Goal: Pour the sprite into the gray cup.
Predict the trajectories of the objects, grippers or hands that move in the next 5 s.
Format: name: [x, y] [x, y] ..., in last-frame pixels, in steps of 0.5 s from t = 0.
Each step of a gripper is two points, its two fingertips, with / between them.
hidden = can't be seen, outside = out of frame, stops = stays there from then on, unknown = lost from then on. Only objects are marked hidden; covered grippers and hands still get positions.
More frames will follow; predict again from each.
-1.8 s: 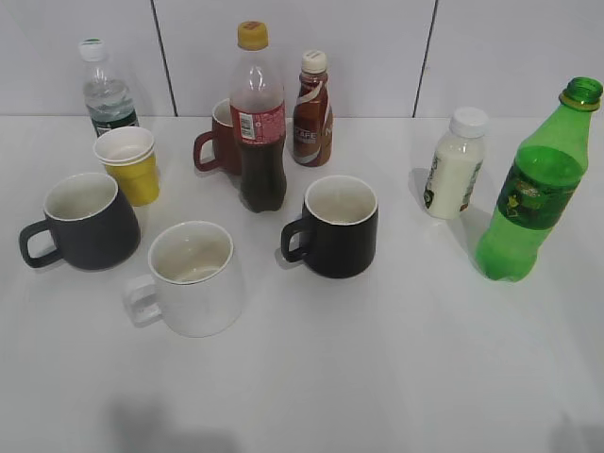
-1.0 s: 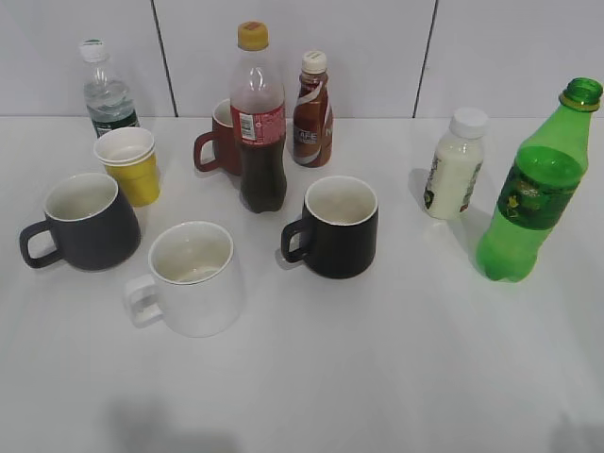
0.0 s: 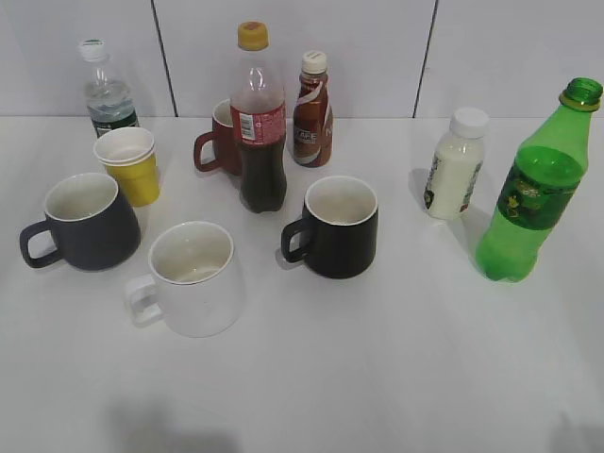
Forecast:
gray mug: [84, 222] [84, 222] [84, 222] [84, 222] [84, 222] [87, 214] [92, 210] [77, 205] [53, 149] [49, 134] [57, 142]
robot's left gripper: outside outside outside outside/[28, 265] [15, 254]/[47, 257] [23, 219]/[49, 220] [44, 214]/[50, 214] [35, 200]/[40, 201] outside outside outside
robot's right gripper: outside outside outside outside outside outside outside outside outside [539, 200]/[601, 192] [487, 198]/[546, 190]

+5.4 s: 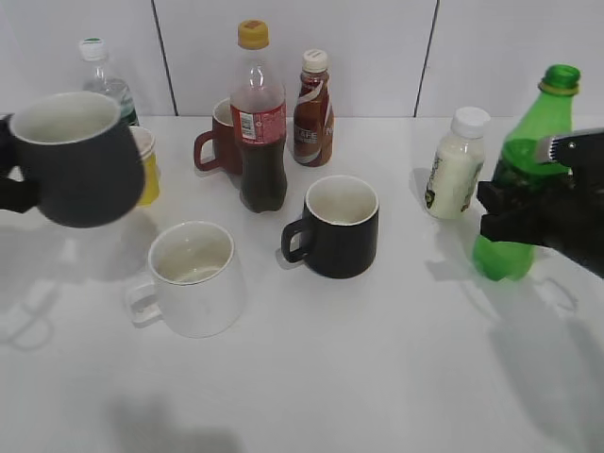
gray mug: [73, 160] [216, 194] [238, 207] [260, 219] [264, 223] [266, 209] [161, 184] [35, 161] [64, 221] [70, 233] [71, 237]
green sprite bottle: [527, 178] [476, 102] [449, 95] [422, 88] [421, 78] [405, 99] [478, 120] [570, 137] [562, 128] [564, 132] [567, 139]
robot's left gripper: [15, 127]/[20, 129] [164, 140]/[168, 143] [218, 166]/[222, 170] [223, 158]/[227, 162] [224, 158]/[228, 162] [227, 150]/[231, 154] [106, 85]/[111, 87] outside [20, 218]/[24, 218] [19, 231]/[28, 232] [3, 235]/[26, 238]
robot's right gripper: [472, 191]/[507, 183] [438, 139]/[472, 103] [392, 106]/[406, 56] [391, 103]/[393, 53] [397, 79]/[399, 28] [380, 135]/[391, 86] [456, 81]/[501, 60] [517, 131]/[559, 126] [505, 127]/[547, 119] [500, 129]/[541, 120] [507, 129]/[549, 123]

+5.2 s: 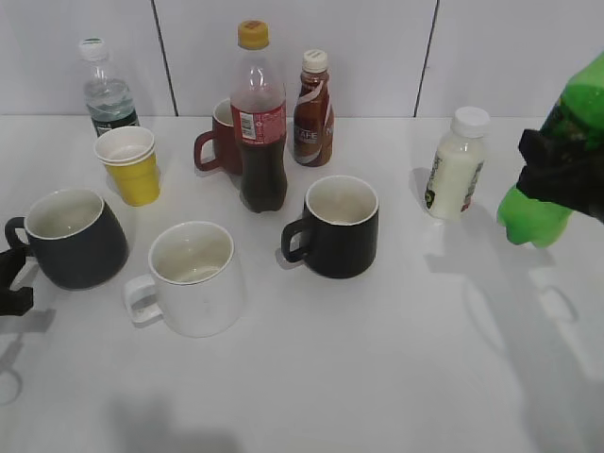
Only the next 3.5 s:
green sprite bottle: [568, 142] [557, 192] [557, 196] stops
robot's left gripper: outside/[21, 251] outside outside outside outside stops
robot's right gripper: [515, 135]/[556, 131] [503, 196]/[542, 193] [497, 186]/[560, 178] [583, 7]/outside outside outside stops

